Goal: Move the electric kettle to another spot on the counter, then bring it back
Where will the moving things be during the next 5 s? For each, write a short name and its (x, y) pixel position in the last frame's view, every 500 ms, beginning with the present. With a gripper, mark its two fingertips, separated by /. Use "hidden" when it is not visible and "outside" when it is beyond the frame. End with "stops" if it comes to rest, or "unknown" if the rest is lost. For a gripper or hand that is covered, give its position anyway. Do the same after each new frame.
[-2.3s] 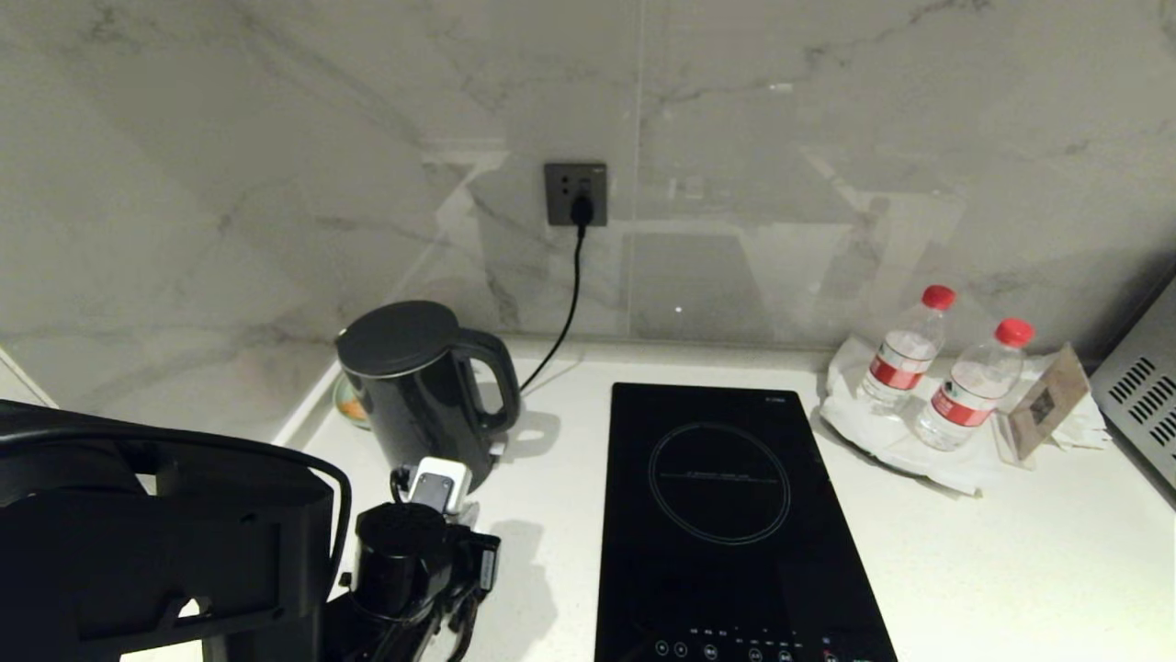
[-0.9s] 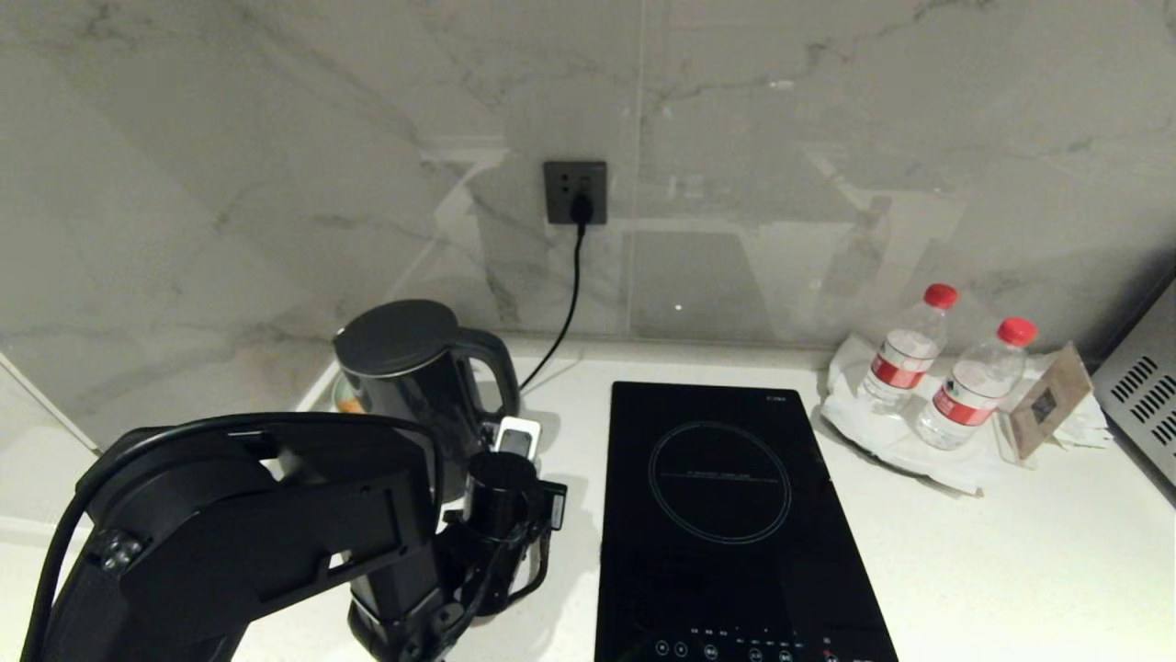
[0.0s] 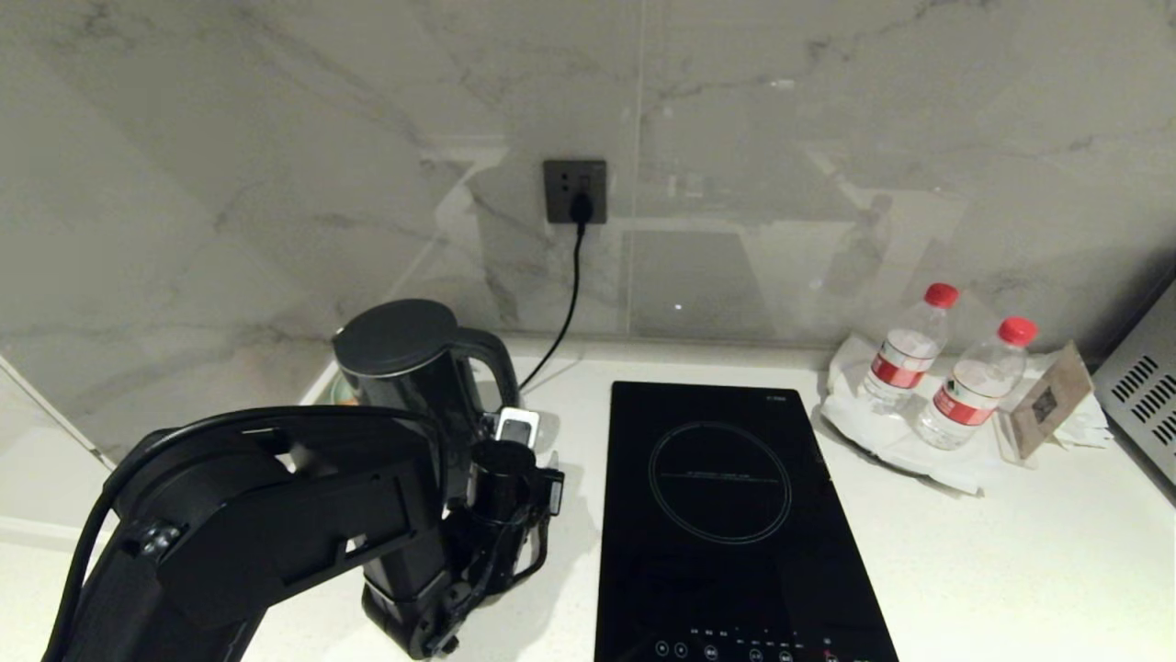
robot's left gripper: (530, 443)/(576, 450) (524, 442)/(587, 452) (522, 442)/(591, 451) (519, 438)/(591, 448) (517, 448)/(593, 460) (518, 466)/(594, 481) (525, 465)/(598, 480) (529, 453)/(601, 465) (526, 449)/(598, 460) (518, 466)/(592, 480) (502, 457)/(586, 472)

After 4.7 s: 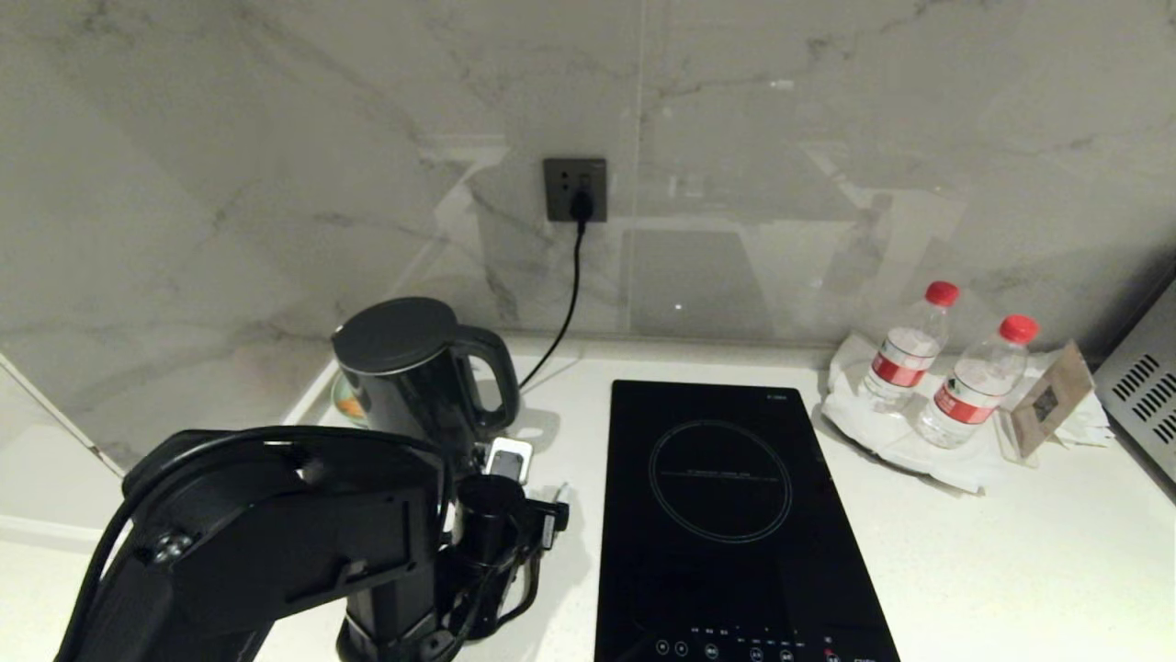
robot's left gripper: (510, 468)/(587, 482) (504, 445)/(591, 460) (522, 391)/(614, 403) (516, 375)/(603, 382) (513, 375)/(600, 382) (520, 366)/(604, 372) (513, 346)/(595, 351) (504, 339)/(585, 342) stops

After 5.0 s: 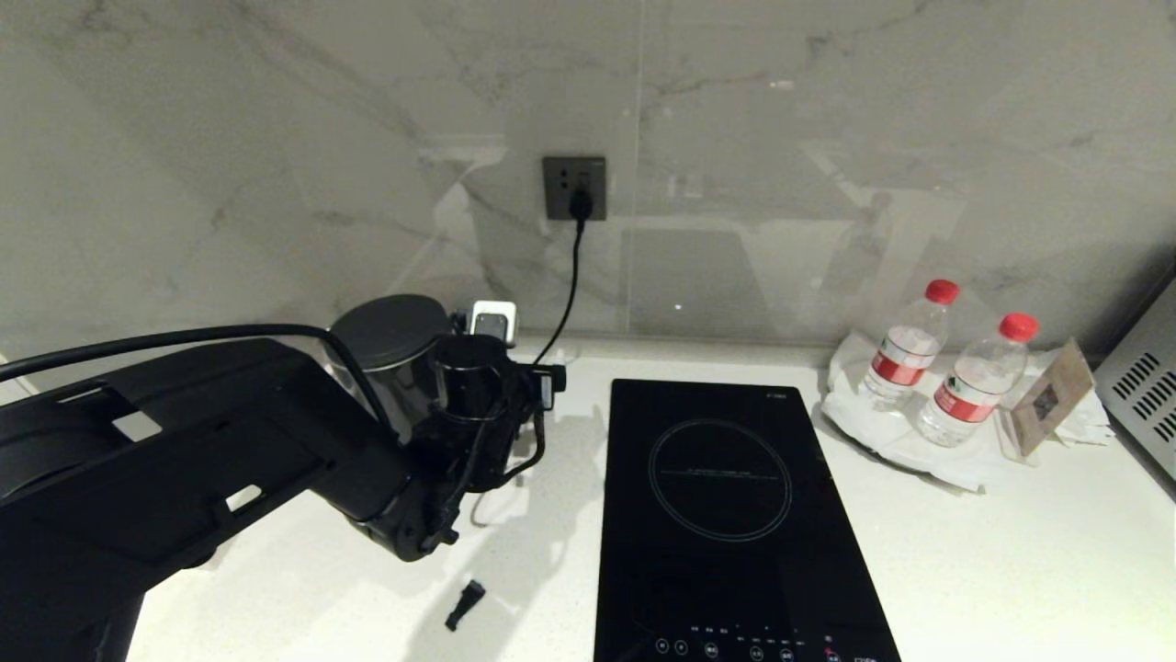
black electric kettle: (417, 393) (422, 393) (426, 392) (416, 390) (380, 409) (343, 430) (305, 451) (252, 477) (235, 485) (235, 490) (232, 497)
robot's left gripper: (497, 340)/(578, 343) (520, 341)/(555, 342) (527, 341)/(545, 341) (520, 340)/(539, 340) (507, 316)/(528, 317) (478, 334)/(501, 335) (432, 365)/(457, 367) (390, 399)/(416, 401) (376, 404)/(402, 406) (375, 405)/(402, 407) (375, 416)/(401, 418)

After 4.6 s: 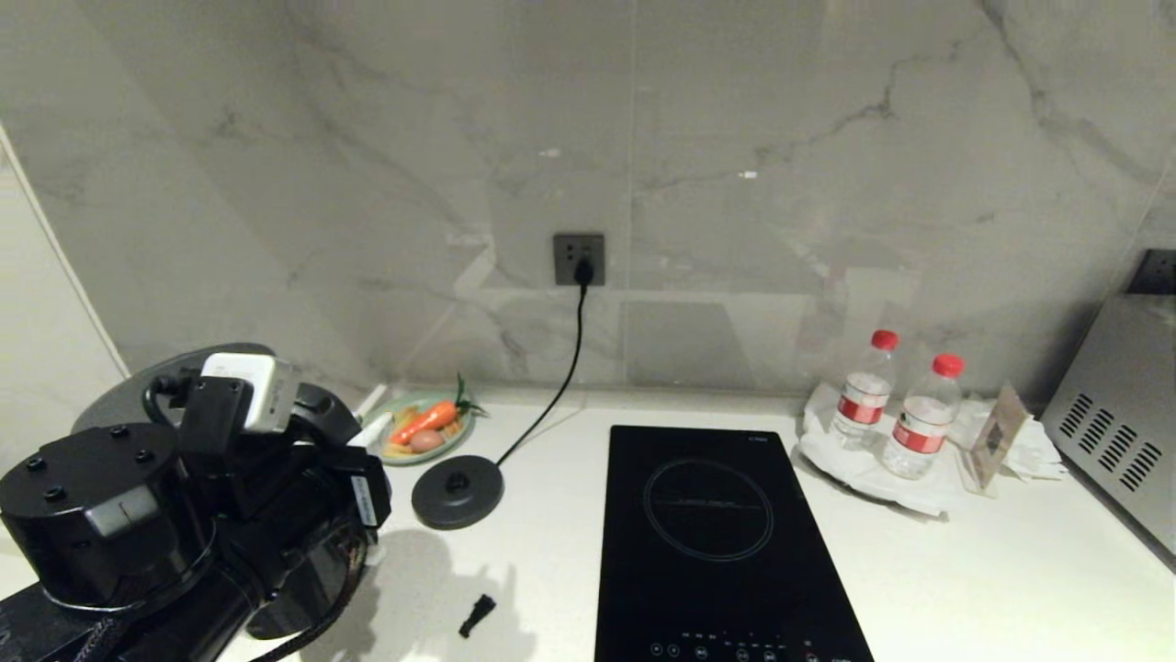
black electric kettle: (235, 491) (232, 499) (228, 507) (213, 531) (189, 561) (163, 590) (163, 590) (164, 587) (165, 583) (168, 576) (187, 559)
robot's left gripper: (375, 405)/(402, 407) (374, 417)/(400, 420) (372, 423)/(399, 425) (366, 443)/(392, 446) (312, 477)/(339, 478) (298, 499)/(325, 498) (298, 494)/(326, 493) (299, 492)/(327, 491) (299, 489)/(327, 489) (300, 484)/(328, 483) (311, 463)/(338, 462)

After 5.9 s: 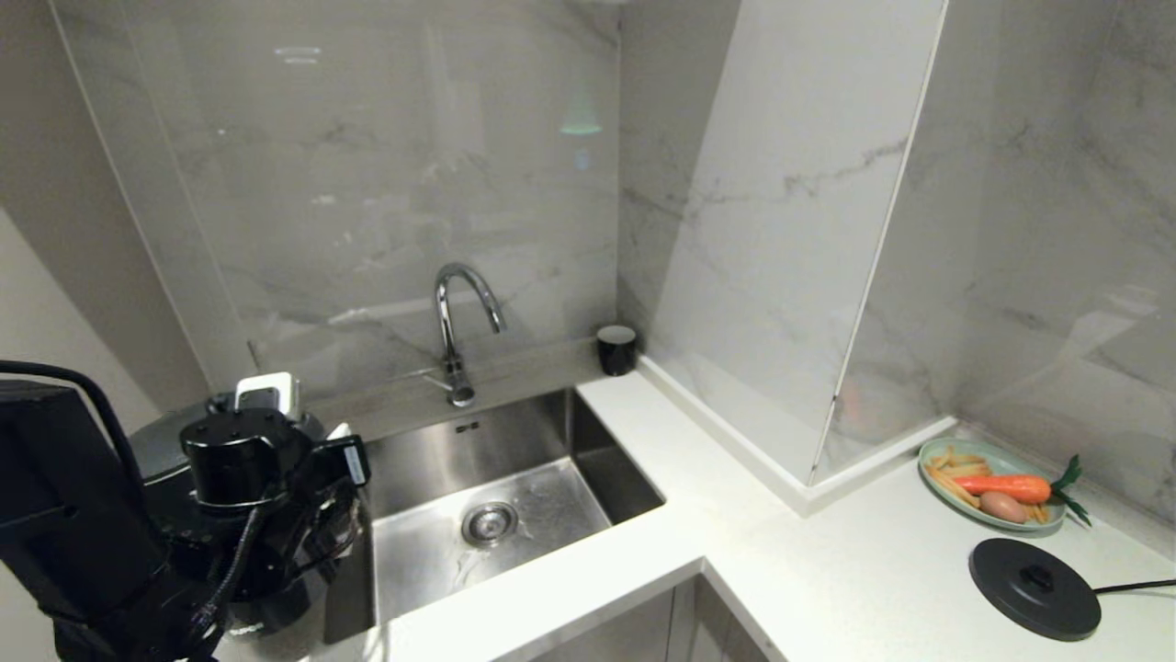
black electric kettle: (241, 517) (242, 539) (235, 546) (233, 546) (232, 546) stops
robot's left gripper: (335, 423)/(357, 419) (336, 453)/(358, 450) (338, 460)/(358, 456) (336, 457)/(356, 453) (316, 460)/(374, 450) (310, 484)/(387, 472) (311, 499)/(396, 489) (298, 521)/(390, 510) (294, 537)/(393, 529) (290, 502)/(396, 495) (300, 480)/(360, 476)

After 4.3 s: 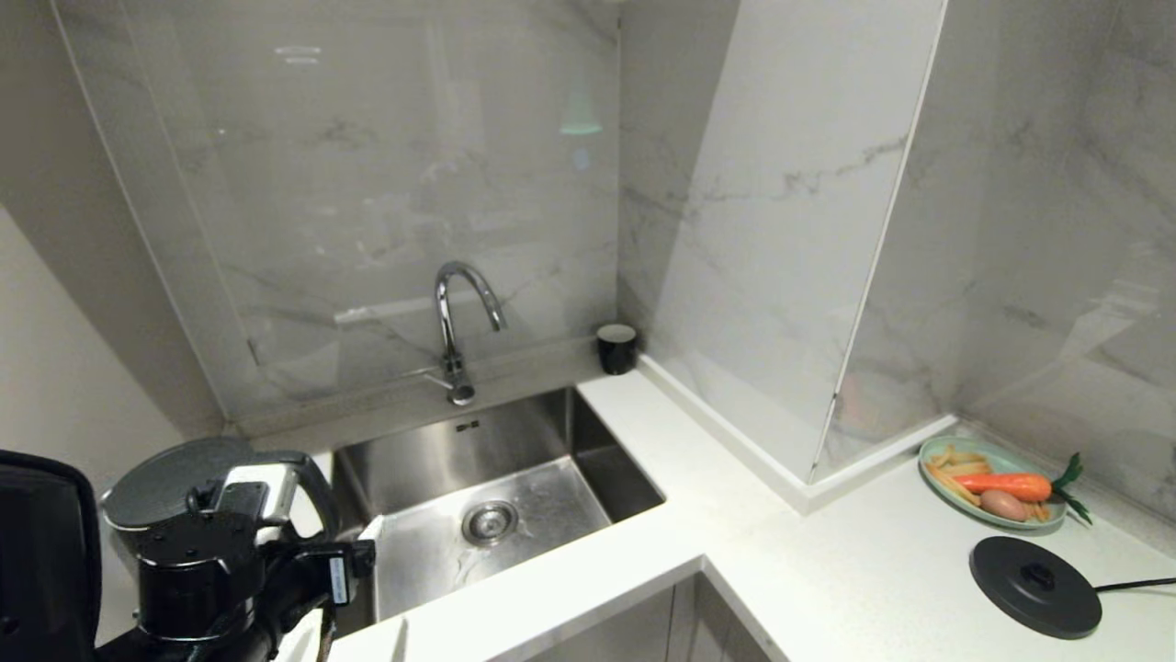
robot's left gripper: (294, 519)/(397, 513) (291, 487)/(381, 482) (321, 469)/(325, 469) (317, 458)/(321, 458) (258, 417)/(262, 417) outside outside outside outside stops

